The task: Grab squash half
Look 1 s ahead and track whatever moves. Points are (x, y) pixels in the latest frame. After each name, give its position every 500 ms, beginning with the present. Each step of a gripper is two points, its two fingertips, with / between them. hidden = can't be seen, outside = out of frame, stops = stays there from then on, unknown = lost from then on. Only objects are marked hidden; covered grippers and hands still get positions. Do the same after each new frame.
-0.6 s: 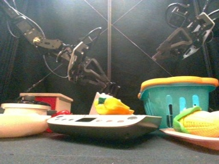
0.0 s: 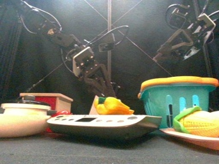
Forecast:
yellow squash half: (120, 113) (120, 111) (119, 106)
left gripper: (111, 104)/(116, 98) (111, 108)/(118, 102) (110, 107)/(117, 101)

